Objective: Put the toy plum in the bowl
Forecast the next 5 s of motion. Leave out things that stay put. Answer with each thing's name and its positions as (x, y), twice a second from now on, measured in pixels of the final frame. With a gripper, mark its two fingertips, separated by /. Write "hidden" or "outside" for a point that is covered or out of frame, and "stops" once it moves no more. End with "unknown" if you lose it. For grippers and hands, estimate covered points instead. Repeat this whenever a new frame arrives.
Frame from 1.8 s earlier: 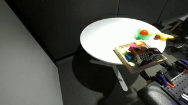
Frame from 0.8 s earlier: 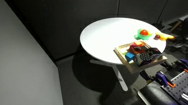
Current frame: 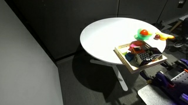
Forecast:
black robot gripper: (180, 8)/(187, 5) (168, 12)/(177, 9) (163, 16)/(169, 13) (159, 19)/(164, 15) (158, 20)/(163, 17) (157, 23)/(161, 20) (161, 28)/(161, 23) (163, 30)/(161, 26) (160, 33)/(160, 28) (159, 35)/(158, 30) (158, 38)/(157, 33)

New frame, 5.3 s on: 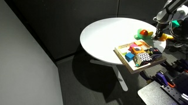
dark purple toy plum: (157, 37) (157, 37) (158, 33) (156, 30) (154, 27) (152, 25) (147, 29) (142, 30) stops
black robot gripper: (157, 40)/(157, 35) (156, 39)/(157, 36) (158, 35)/(158, 32) (156, 32)/(157, 29) (153, 29)/(155, 26) (151, 26)/(154, 23) (148, 26)/(152, 22) (148, 26)/(153, 22) (152, 24)/(157, 21) (158, 24)/(164, 20) (165, 23)/(172, 19)

